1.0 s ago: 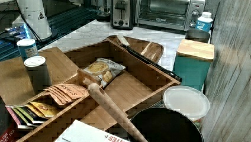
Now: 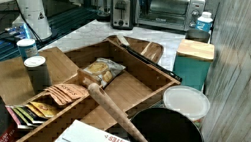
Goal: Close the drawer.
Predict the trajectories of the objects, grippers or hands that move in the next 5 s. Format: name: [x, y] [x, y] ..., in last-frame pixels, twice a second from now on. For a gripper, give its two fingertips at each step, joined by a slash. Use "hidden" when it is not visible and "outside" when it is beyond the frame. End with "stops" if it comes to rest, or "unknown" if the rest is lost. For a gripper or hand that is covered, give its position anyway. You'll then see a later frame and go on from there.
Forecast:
wooden drawer with black handle: [120, 76] [120, 76] [120, 76] [120, 76] [120, 76] [119, 76] [108, 82] [90, 91] [72, 100] stops
bag of potato chips: [104, 71] [104, 71] [104, 71] [104, 71] [104, 71] [102, 72] [98, 73] hidden hidden hidden hidden
black robot gripper: outside [149, 33]/[152, 33] [149, 47]/[151, 47] [149, 55]/[152, 56] [150, 60]/[153, 61] [149, 64]/[152, 65] [138, 69]/[141, 70] [121, 77]/[124, 78] [104, 86]/[106, 87] [105, 88]/[108, 89] [107, 90]/[111, 91]

